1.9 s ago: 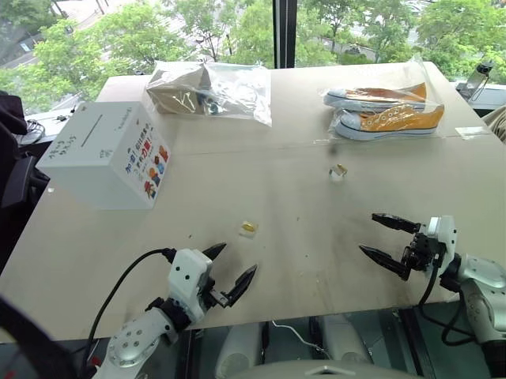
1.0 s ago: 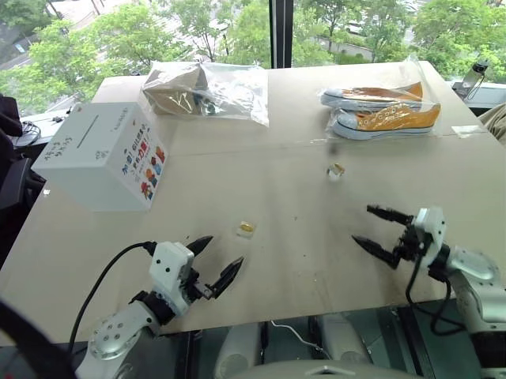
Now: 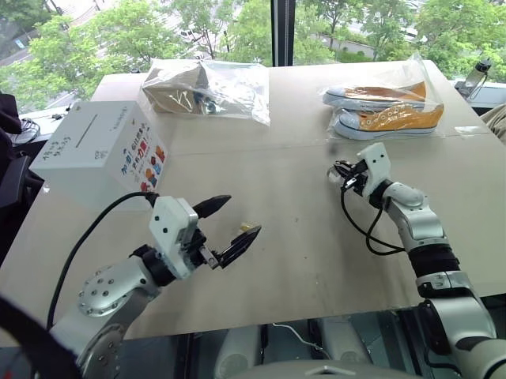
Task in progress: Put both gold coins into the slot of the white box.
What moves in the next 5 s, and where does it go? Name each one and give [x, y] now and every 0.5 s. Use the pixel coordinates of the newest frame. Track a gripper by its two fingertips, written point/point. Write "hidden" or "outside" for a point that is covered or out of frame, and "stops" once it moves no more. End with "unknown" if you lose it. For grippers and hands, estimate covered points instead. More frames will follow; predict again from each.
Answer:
gold coin: [340, 168] [289, 122] [269, 116] [253, 111] [257, 109] [211, 87] [107, 95] [62, 118] [56, 129] [55, 136] hidden
left gripper: [232, 196]/[261, 227] [242, 141]/[263, 138] [245, 126]/[257, 124] [249, 113]/[253, 112] [251, 113]/[255, 112] [204, 90]/[208, 89] [103, 94]/[108, 95] [59, 116]/[63, 119] [54, 129]/[59, 132] [55, 140]/[60, 142] [35, 142]/[68, 141]
right gripper: [338, 163]/[334, 167] [291, 114]/[289, 118] [269, 107]/[267, 111] [253, 100]/[251, 103] [246, 103]/[244, 111] [273, 113]/[265, 118] [269, 112]/[262, 133] stops

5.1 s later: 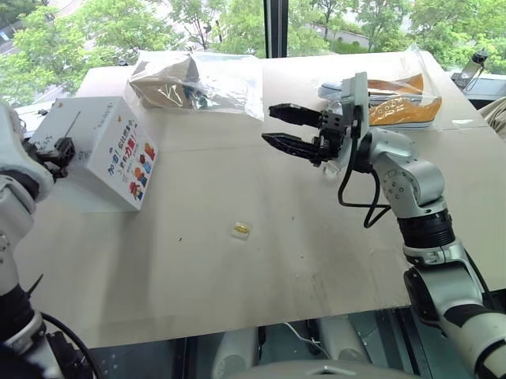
gold coin: [241, 229] [238, 230] [241, 227] [238, 212] [226, 178] [209, 144] [197, 137] [185, 130] [71, 97] [32, 107] [46, 139]
left gripper: [30, 142]/[70, 140] [159, 197]/[186, 216] [161, 229]/[186, 247] [165, 214]/[189, 230] [178, 172]/[195, 178] [185, 132]/[189, 129] [179, 125]/[183, 123] [173, 118]/[176, 118] [62, 82]/[67, 82] [24, 92]/[29, 93] [42, 126]/[47, 130]
right gripper: [269, 111]/[262, 135] [263, 179]/[258, 204] [242, 210]/[236, 235] [239, 208]/[237, 214] [229, 174]/[226, 179] [219, 144]/[215, 149] [221, 144]/[215, 151] [222, 144]/[215, 153] [240, 99]/[229, 125] [233, 98]/[222, 125] [234, 103]/[224, 128]

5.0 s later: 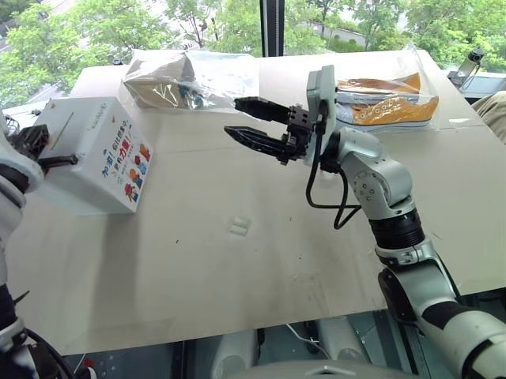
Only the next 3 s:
left gripper: [42, 126]/[47, 130] [51, 125]/[55, 128] [55, 130]/[73, 130] [67, 121]/[92, 121] [71, 124]/[100, 123] [55, 130]/[82, 124] [170, 186]/[195, 193]
right gripper: [234, 103]/[224, 128] [236, 102]/[225, 126] [236, 103]/[226, 127] [243, 105]/[233, 129] [247, 107]/[236, 130] [247, 107]/[236, 130] [301, 157]/[293, 178]

